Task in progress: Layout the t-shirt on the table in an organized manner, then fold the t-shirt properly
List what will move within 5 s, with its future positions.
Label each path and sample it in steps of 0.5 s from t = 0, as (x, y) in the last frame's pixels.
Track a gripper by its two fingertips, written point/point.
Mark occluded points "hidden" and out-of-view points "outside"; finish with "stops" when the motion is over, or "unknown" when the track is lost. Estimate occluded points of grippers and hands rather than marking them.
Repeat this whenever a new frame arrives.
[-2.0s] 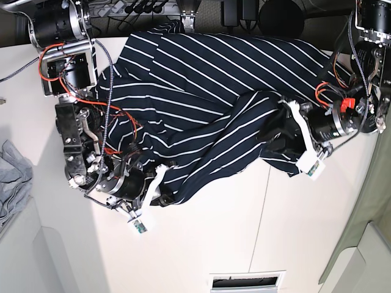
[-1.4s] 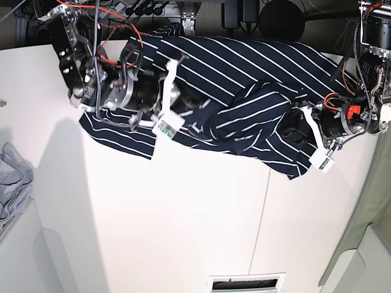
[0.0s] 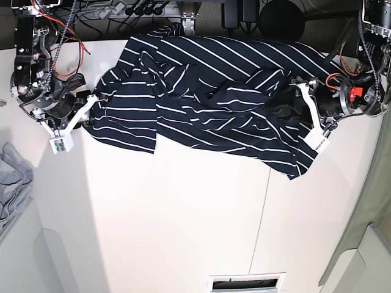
robot's left gripper: (273, 115)/(263, 106) (285, 127)/(274, 118) (285, 127)/(274, 118) (284, 117)/(274, 108) (284, 119)/(274, 110) (283, 122)/(273, 113) (225, 118)/(214, 104) (207, 117)/(198, 107) (212, 123)/(203, 114) (214, 119)/(205, 110) (207, 97)/(199, 88)
robot's right gripper: (96, 129)/(85, 130) (176, 118)/(162, 125) (207, 96)/(193, 112) (186, 146)/(184, 147) (149, 178)/(131, 184) (100, 169)/(96, 168) (118, 127)/(118, 127) (170, 168)/(170, 168) (176, 120)/(176, 120) (173, 96)/(173, 96) (157, 156)/(157, 156)

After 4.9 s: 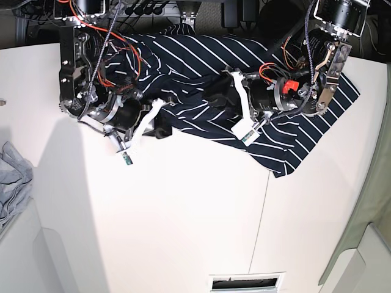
robot's left gripper: (207, 102)/(199, 93) (203, 91)/(196, 83) (185, 120)/(177, 110) (210, 129)/(198, 114) (191, 126)/(184, 100) (172, 126)/(172, 102) (175, 121)/(176, 98) (181, 115)/(183, 92) (180, 121)/(181, 113) (192, 177)/(191, 172) (188, 175)/(186, 170)
robot's right gripper: (169, 140)/(169, 140) (122, 139)/(122, 139) (107, 107)/(107, 107) (107, 110)/(106, 110) (107, 110)/(107, 110) (107, 110)/(107, 110) (107, 111)/(107, 111) (107, 111)/(107, 111) (109, 114)/(109, 114) (112, 124)/(112, 124) (159, 169)/(146, 170)

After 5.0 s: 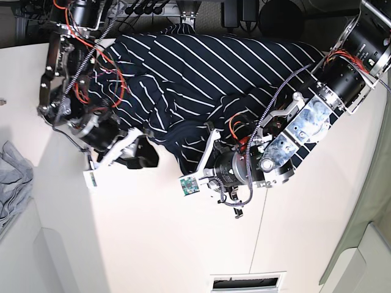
navy t-shirt with white stripes: (219, 98) (218, 99) (218, 99) (218, 100) (218, 99) (218, 98) (218, 98) (218, 100) (221, 101) (226, 107) (232, 114)
robot's left gripper: (188, 175)/(186, 170) (196, 183)/(195, 178) (199, 183)/(198, 178) (201, 197)/(200, 192) (200, 186)/(199, 181) (171, 109)/(170, 105) (164, 84)/(163, 79) (193, 78)/(191, 74) (226, 127)/(224, 124) (218, 160)/(216, 157) (202, 157)/(199, 155)
robot's right gripper: (159, 169)/(146, 170) (201, 169)/(201, 169) (198, 150)/(198, 150) (177, 134)/(177, 134) (167, 172)/(167, 172) (159, 199)/(159, 199) (199, 158)/(199, 158) (161, 154)/(161, 154) (165, 142)/(165, 142) (178, 116)/(178, 116) (201, 131)/(201, 131)

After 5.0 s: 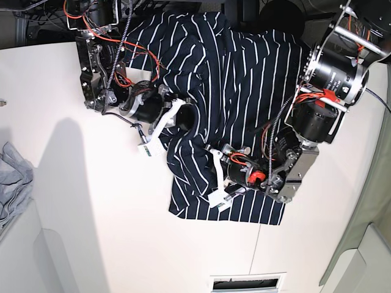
navy t-shirt with white stripes: (232, 114) (235, 114) (235, 114) (234, 114) (233, 114) (233, 114) (233, 114) (225, 114) stops
robot's left gripper: (202, 157)/(199, 155) (264, 167)/(262, 166) (287, 156)/(285, 155) (325, 175)/(323, 174) (322, 159)/(320, 159) (314, 119)/(312, 119) (288, 73)/(286, 71) (246, 73)/(244, 72) (215, 99)/(212, 97) (248, 92)/(245, 91) (242, 109)/(240, 107)
robot's right gripper: (201, 131)/(201, 131) (232, 160)/(232, 160) (278, 140)/(278, 140) (302, 121)/(302, 121) (234, 181)/(234, 181) (173, 152)/(173, 152) (202, 140)/(202, 140) (249, 111)/(249, 111) (211, 128)/(211, 128) (170, 124)/(170, 124) (200, 134)/(200, 134)

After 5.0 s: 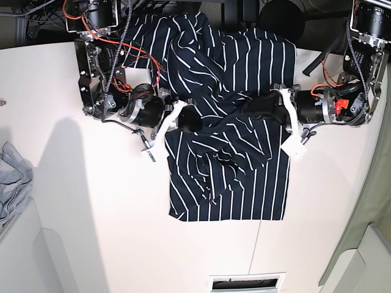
navy t-shirt with white stripes: (222, 114) (222, 114) (220, 113) (218, 113) (205, 112) (202, 112) (202, 112) (203, 112) (204, 112) (205, 112) (212, 112)
robot's left gripper: (242, 109)/(240, 107) (232, 107)/(230, 105) (252, 124)/(250, 123) (252, 126)/(250, 124) (200, 113)/(198, 111) (170, 121)/(168, 118) (170, 136)/(167, 134) (164, 161)/(161, 158) (166, 153)/(163, 151) (183, 143)/(181, 140) (174, 131)/(172, 128)
robot's right gripper: (200, 134)/(200, 134) (219, 114)/(201, 125) (209, 136)/(209, 136) (186, 164)/(185, 165) (121, 139)/(114, 139) (77, 140)/(65, 134) (82, 130)/(82, 130) (138, 128)/(138, 128) (172, 129)/(172, 129) (130, 146)/(130, 146) (154, 125)/(154, 125)

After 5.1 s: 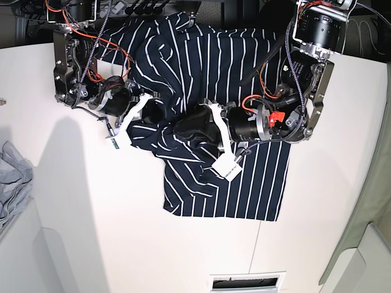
navy t-shirt with white stripes: (216, 112) (234, 112) (234, 112) (234, 112) (249, 115) (253, 116) (253, 116) (248, 115) stops
robot's left gripper: (175, 131)/(172, 128) (176, 130)/(174, 127) (174, 116)/(171, 114) (199, 108)/(196, 106) (224, 121)/(222, 119) (199, 130)/(196, 128) (220, 134)/(218, 132) (219, 121)/(217, 119) (217, 116)/(215, 114) (253, 144)/(251, 144) (278, 119)/(275, 118)
robot's right gripper: (162, 124)/(162, 124) (172, 138)/(171, 138) (157, 142)/(157, 142) (145, 124)/(144, 124) (112, 131)/(112, 131) (136, 136)/(136, 136) (175, 127)/(175, 127) (139, 127)/(139, 127) (118, 136)/(118, 136) (177, 134)/(177, 134) (216, 109)/(208, 114)

